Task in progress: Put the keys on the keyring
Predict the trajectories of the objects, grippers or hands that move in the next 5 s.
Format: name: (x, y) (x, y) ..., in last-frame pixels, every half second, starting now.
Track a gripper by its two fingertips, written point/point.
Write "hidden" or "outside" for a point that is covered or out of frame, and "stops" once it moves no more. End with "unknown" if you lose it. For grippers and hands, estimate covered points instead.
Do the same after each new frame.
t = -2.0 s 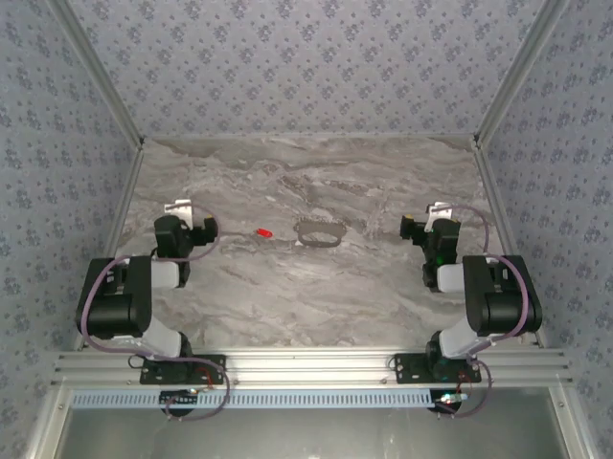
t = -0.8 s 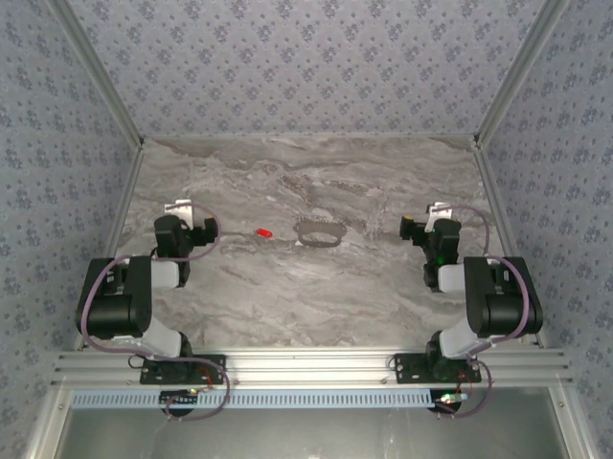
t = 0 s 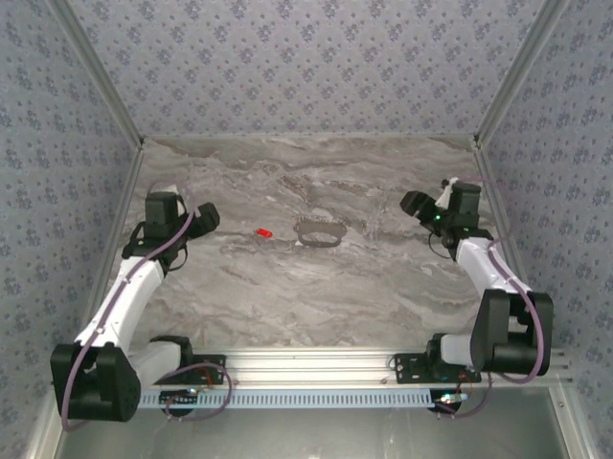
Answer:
robot's left gripper: (179, 225)/(210, 212) (203, 248)/(228, 229) (220, 233)/(245, 216) (235, 227)/(261, 211) (242, 224)/(268, 209) (249, 222)/(275, 208) (248, 218)/(274, 203) (249, 219)/(275, 204) stops
robot's right gripper: (404, 199)/(421, 212) (356, 222)/(369, 228) (344, 219)/(356, 224) (339, 225)/(349, 229) (335, 231)/(344, 234) (349, 221)/(360, 225) (350, 217)/(361, 221) (348, 216)/(358, 221) (340, 220)/(350, 224) (336, 226)/(345, 230) (336, 232)/(342, 235)

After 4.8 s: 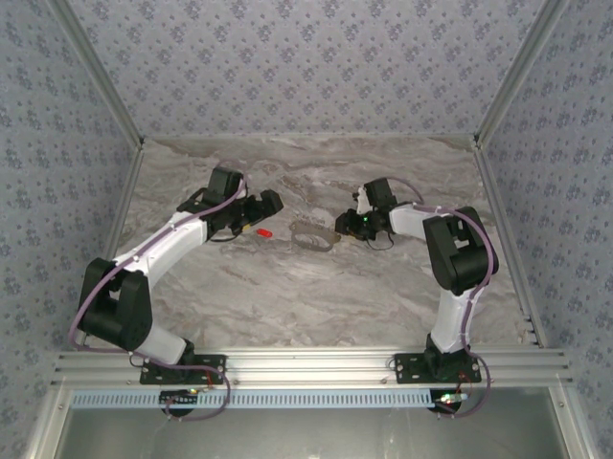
robot's right gripper: (335, 230)/(343, 233) (336, 240)/(342, 242) (337, 241)/(347, 244) (336, 250)/(347, 248) (336, 250)/(347, 246) (335, 248)/(344, 245) (334, 244)/(340, 242) (334, 245)/(337, 244) (329, 255)/(336, 253) (329, 240)/(338, 238) (325, 249)/(334, 245)

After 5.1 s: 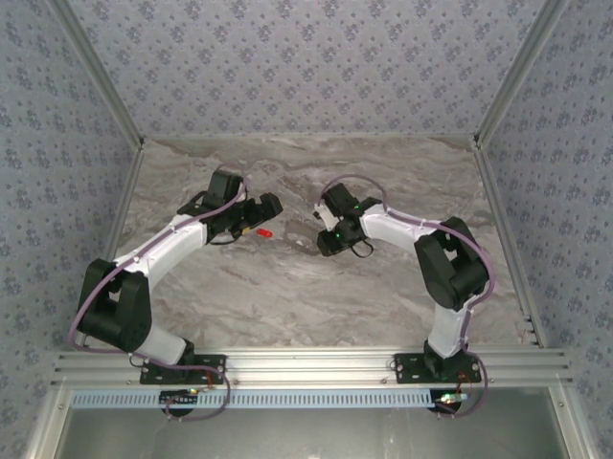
robot's right gripper: (324, 250)/(333, 246) (321, 255)/(329, 252) (326, 237)/(335, 235) (327, 243)/(336, 242) (318, 243)/(327, 241) (325, 237)/(334, 236) (334, 234)/(344, 233) (339, 231)/(348, 230) (337, 243)/(346, 242) (330, 235)/(341, 234) (329, 236)/(339, 234)

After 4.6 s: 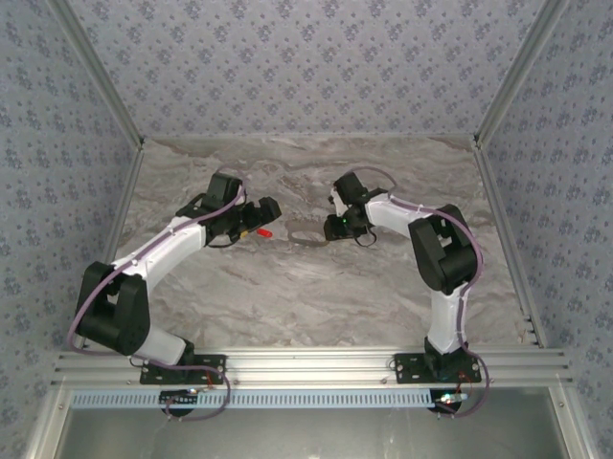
metal key holder plate with rings: (310, 230) (310, 230) (310, 230) (310, 230) (308, 229) (307, 229) (306, 237) (308, 246) stops
robot's right gripper: (329, 236)/(340, 234) (329, 234)/(339, 233) (330, 230)/(340, 228) (329, 233)/(338, 231) (332, 229)/(337, 228) (335, 229)/(336, 229) (335, 248)/(335, 248) (338, 253)/(348, 253) (342, 249)/(352, 249) (329, 260)/(339, 260) (322, 253)/(333, 252)

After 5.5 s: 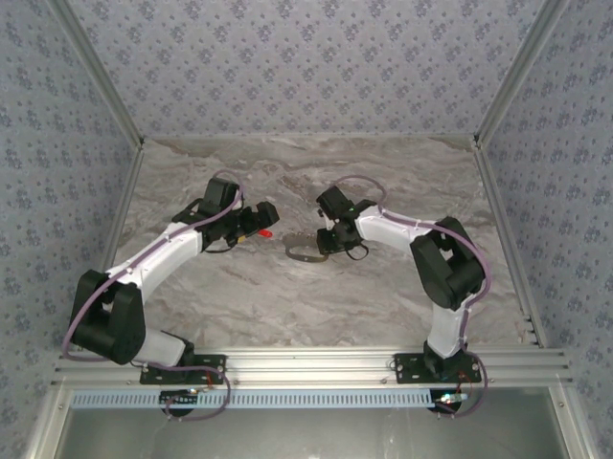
metal key holder plate with rings: (307, 247) (307, 246) (307, 246) (302, 241) (307, 221) (316, 198) (324, 175) (321, 171) stops
robot's left gripper: (249, 232)/(274, 218) (249, 232)/(274, 218) (249, 232)/(274, 217) (248, 233)/(274, 218) (253, 183)/(277, 167) (268, 146)/(280, 136) (291, 129)/(297, 124) (307, 130)/(312, 125) (310, 136)/(315, 131) (313, 130)/(315, 127) (314, 129)/(316, 127)
robot's right gripper: (325, 248)/(335, 246) (327, 246)/(336, 244) (330, 245)/(336, 243) (331, 241)/(332, 241) (326, 178)/(327, 178) (325, 143)/(325, 143) (321, 139)/(322, 139) (316, 139)/(316, 139) (315, 136)/(315, 136) stops

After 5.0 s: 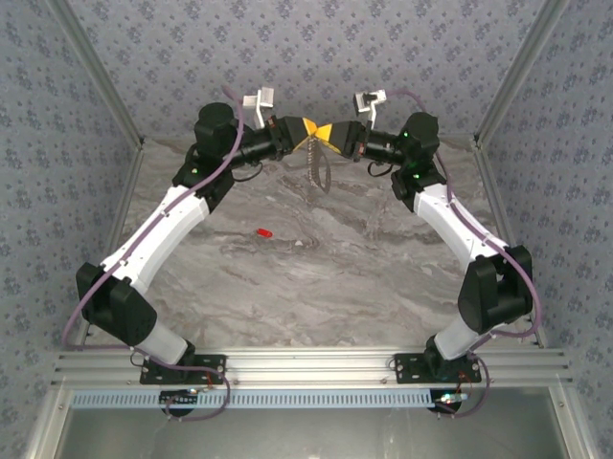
metal key holder plate with rings: (319, 167) (321, 171) (312, 192) (276, 230) (276, 230) (276, 230) (280, 232) (301, 241) (322, 250) stops
key with red tag: (262, 232) (262, 232) (262, 232) (247, 244) stops
robot's left gripper: (314, 129)/(315, 127) (315, 134)/(315, 134) (307, 148)/(307, 148) (304, 148)/(304, 148) (262, 176)/(283, 161) (243, 206)/(267, 187) (248, 208)/(272, 191) (268, 218)/(292, 203) (323, 215)/(349, 203) (284, 187)/(307, 169) (268, 192)/(289, 173)
robot's right gripper: (317, 132)/(317, 133) (318, 137)/(318, 137) (321, 148)/(321, 151) (325, 164)/(325, 168) (327, 207)/(335, 214) (337, 223)/(349, 228) (345, 216)/(358, 223) (349, 212)/(362, 219) (359, 229)/(372, 236) (349, 234)/(361, 239) (319, 208)/(331, 212)

